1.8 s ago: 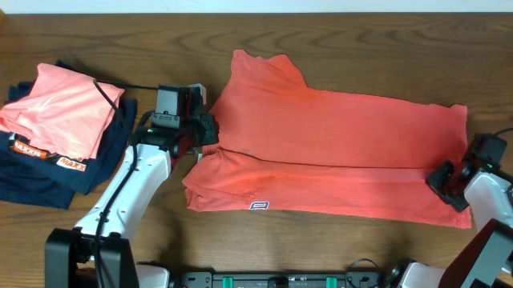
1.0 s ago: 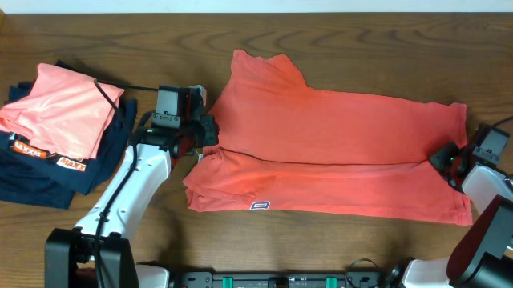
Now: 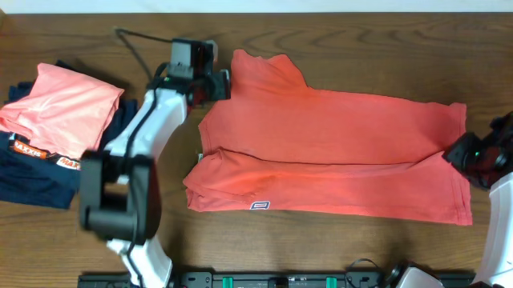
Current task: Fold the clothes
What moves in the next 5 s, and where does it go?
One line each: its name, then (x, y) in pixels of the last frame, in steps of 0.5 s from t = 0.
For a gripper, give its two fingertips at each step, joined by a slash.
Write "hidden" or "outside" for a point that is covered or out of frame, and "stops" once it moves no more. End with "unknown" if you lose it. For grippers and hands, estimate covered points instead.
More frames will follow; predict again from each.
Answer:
red printed T-shirt: (321, 147) (321, 147) (321, 147) (322, 148) (323, 150) (325, 151) (325, 151) (325, 151) (325, 153) (327, 170) (322, 181)
robot's left gripper: (212, 82)/(232, 81) (224, 64)/(243, 64) (248, 64)/(250, 64) (240, 69)/(241, 69) (236, 82)/(237, 82) (235, 86)/(236, 86) (235, 86)/(236, 86) (235, 86)/(236, 86) (226, 83)/(226, 83) (205, 129)/(206, 129) (202, 166)/(203, 165)
robot's right gripper: (447, 151)/(463, 165) (441, 161)/(457, 175) (446, 160)/(456, 168) (446, 150)/(452, 155) (456, 128)/(465, 135) (466, 105)/(477, 114) (458, 104)/(469, 113) (449, 102)/(454, 106) (456, 113)/(456, 113) (479, 146)/(479, 146) (483, 162)/(483, 162)

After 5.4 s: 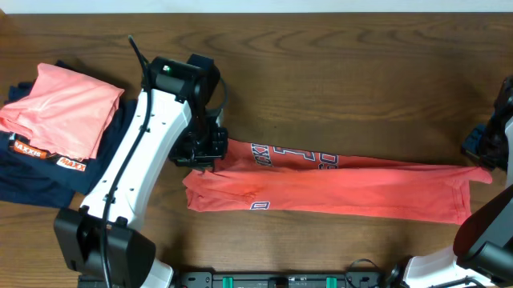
robot's left gripper: (212, 170)/(213, 170) (220, 143)/(220, 143) (221, 152)/(224, 152) (218, 156)/(221, 156) (209, 173)/(215, 172) (184, 146)/(207, 141) stops
robot's right gripper: (484, 167)/(484, 167) (472, 180)/(475, 182) (470, 184)/(474, 186) (468, 183)/(478, 189) (465, 183)/(481, 194) (456, 181)/(481, 198) (445, 174)/(475, 195) (431, 189)/(465, 205) (439, 189)/(477, 204) (438, 190)/(460, 200) (445, 180)/(457, 185)

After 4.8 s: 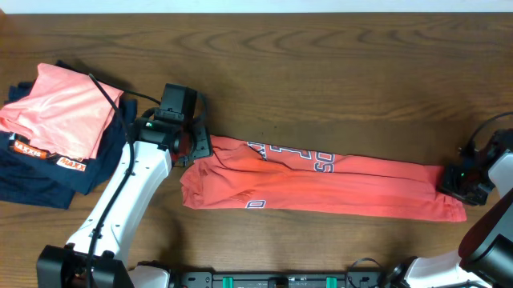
red printed T-shirt: (315, 181) (310, 179) (305, 177) (300, 176) (295, 177) (295, 177) (295, 177) (295, 177) (295, 177) (295, 177) (267, 169)
robot's left gripper: (182, 148)/(206, 144) (183, 140)/(207, 136) (183, 142)/(207, 137) (182, 147)/(206, 143) (182, 147)/(206, 143) (182, 147)/(206, 143) (182, 147)/(206, 143) (179, 153)/(207, 148) (196, 170)/(226, 164) (218, 179)/(238, 176) (197, 158)/(198, 157)
robot's right gripper: (439, 188)/(454, 194) (454, 181)/(455, 181) (445, 159)/(446, 159) (374, 154)/(374, 154) (314, 160)/(354, 160) (327, 165)/(365, 167) (330, 181)/(332, 181) (294, 183)/(307, 182) (325, 160)/(344, 160) (354, 165)/(377, 165) (379, 163)/(402, 168)

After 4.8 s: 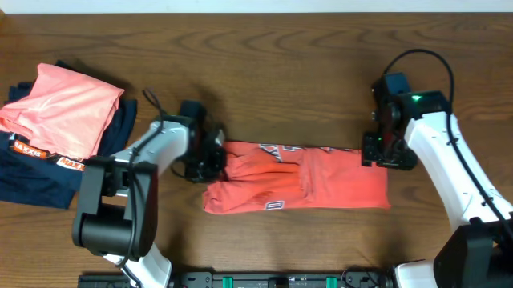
red printed T-shirt: (295, 178) (224, 155) (248, 158) (276, 164) (278, 164) (281, 164) (292, 165) (303, 166) (303, 166) (297, 159) (282, 144)
robot's left gripper: (224, 179)/(225, 179) (160, 141)/(161, 140) (237, 138)/(238, 137) (304, 161)/(309, 162) (284, 154)/(299, 156) (202, 112)/(221, 108) (211, 148)/(229, 144) (222, 144)/(245, 141) (244, 137)/(271, 135) (279, 152)/(294, 152) (256, 123)/(258, 123)
robot's right gripper: (368, 163)/(391, 165) (391, 164)/(414, 170) (393, 164)/(416, 171) (393, 164)/(416, 170) (380, 161)/(405, 167) (306, 157)/(330, 152) (334, 160)/(334, 160) (365, 167)/(377, 168) (363, 150)/(390, 156) (364, 154)/(391, 159) (351, 155)/(377, 156)

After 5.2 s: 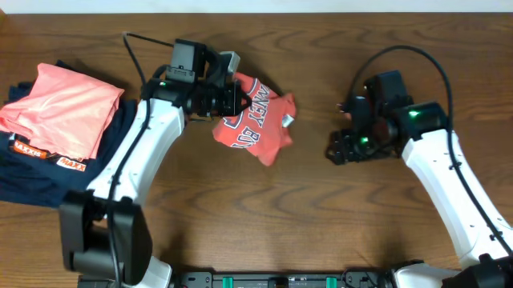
red printed T-shirt: (256, 118) (255, 122) (149, 61) (61, 86) (58, 106) (56, 109) (54, 111) (52, 113) stops
robot's left gripper: (247, 101)/(249, 101) (243, 101)/(245, 101) (118, 50)/(121, 49) (14, 96)/(16, 93) outside/(1, 99) outside/(8, 91) (19, 132)/(32, 114) (1, 108)/(21, 79) (148, 90)/(179, 77) (166, 169)/(205, 162) (149, 170)/(192, 167)
robot's right gripper: (323, 152)/(348, 149) (281, 165)/(299, 158) (313, 162)/(334, 159) (315, 164)/(338, 161) (317, 166)/(341, 162) (318, 165)/(342, 162) (320, 172)/(345, 169) (311, 158)/(347, 154) (303, 117)/(339, 115) (329, 183)/(368, 184) (351, 152)/(397, 153)

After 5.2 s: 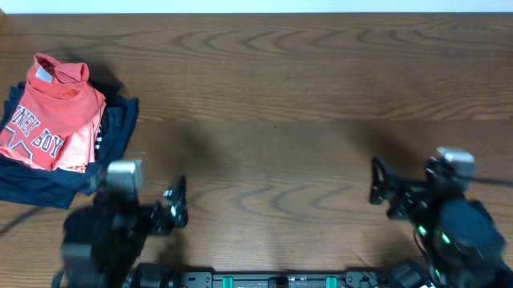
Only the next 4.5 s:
robot's left gripper: (137, 179)/(183, 179) (129, 192)/(177, 195) (129, 192)/(177, 195) (129, 193)/(178, 195) (130, 193)/(178, 195) (130, 193)/(178, 195) (130, 193)/(178, 195) (124, 196)/(171, 191) (133, 168)/(176, 164) (138, 166)/(180, 162)
robot's right gripper: (378, 158)/(425, 162) (393, 174)/(440, 180) (416, 177)/(466, 193) (409, 162)/(457, 172) (383, 159)/(428, 162) (380, 159)/(423, 161) stops

